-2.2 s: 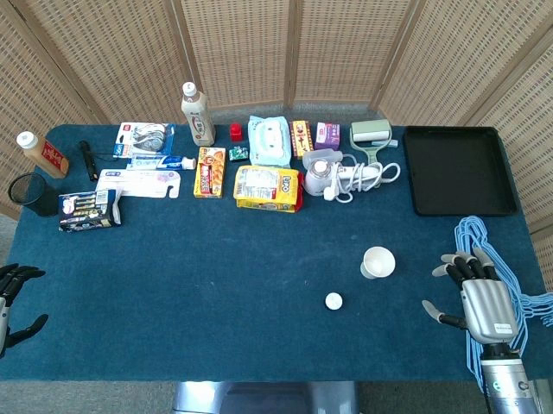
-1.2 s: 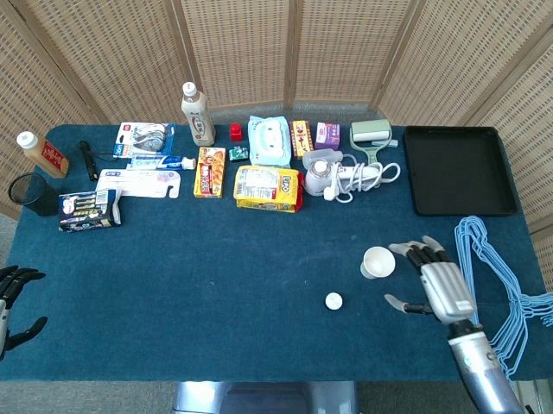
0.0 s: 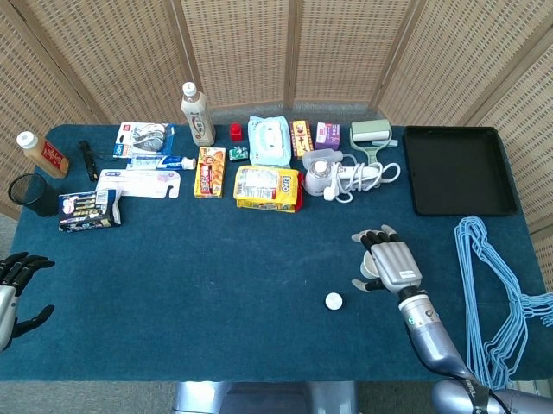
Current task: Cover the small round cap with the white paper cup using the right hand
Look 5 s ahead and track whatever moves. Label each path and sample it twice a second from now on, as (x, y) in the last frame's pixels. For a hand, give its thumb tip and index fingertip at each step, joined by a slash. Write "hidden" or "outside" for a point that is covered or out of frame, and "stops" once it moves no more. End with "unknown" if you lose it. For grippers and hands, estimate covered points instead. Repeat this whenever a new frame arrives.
white paper cup: (378, 263) (378, 263) (378, 264) (376, 266) (362, 265) (328, 262) (319, 254) (329, 249) stops
left robot hand: (53, 307)/(54, 263) (54, 307)/(56, 264) (53, 308)/(55, 264) (52, 308)/(53, 265) (50, 309)/(51, 265) (44, 311)/(45, 267) (42, 313)/(41, 269) (45, 312)/(45, 268) (41, 314)/(41, 269) stops
right robot hand: (353, 281)/(353, 237) (362, 279)/(363, 240) (364, 276)/(366, 246) (362, 275)/(368, 249) (349, 272)/(358, 248) (320, 265)/(327, 244) (313, 258)/(319, 236) (325, 259)/(328, 225) (315, 266)/(313, 235) (310, 267)/(306, 235) (310, 264)/(304, 234)

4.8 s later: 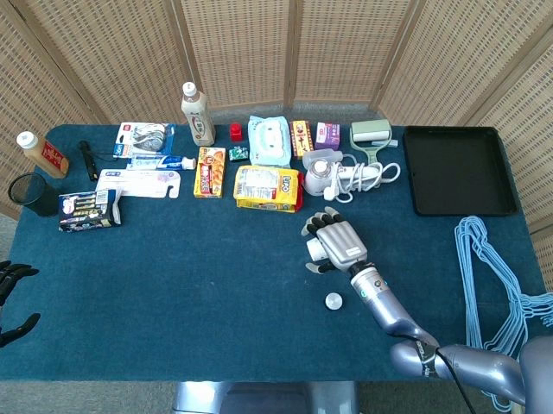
white paper cup: (327, 248) (327, 248) (327, 247) (328, 245) (322, 248) (321, 272) (326, 291) (334, 299) (345, 300) stops
left robot hand: (39, 315)/(38, 271) (40, 315)/(40, 271) (41, 315)/(41, 272) (40, 316)/(40, 272) (40, 317)/(40, 273) (44, 316)/(44, 273) (45, 316)/(46, 272) (48, 316)/(50, 272) (52, 316)/(54, 272) (49, 317)/(51, 272) (44, 324)/(45, 280)
right robot hand: (307, 265)/(302, 234) (315, 263)/(307, 234) (318, 261)/(310, 236) (319, 258)/(311, 236) (313, 261)/(309, 238) (311, 281)/(311, 257) (315, 299)/(315, 274) (325, 307)/(325, 282) (345, 305)/(339, 274) (350, 301)/(341, 266) (370, 288)/(368, 261)

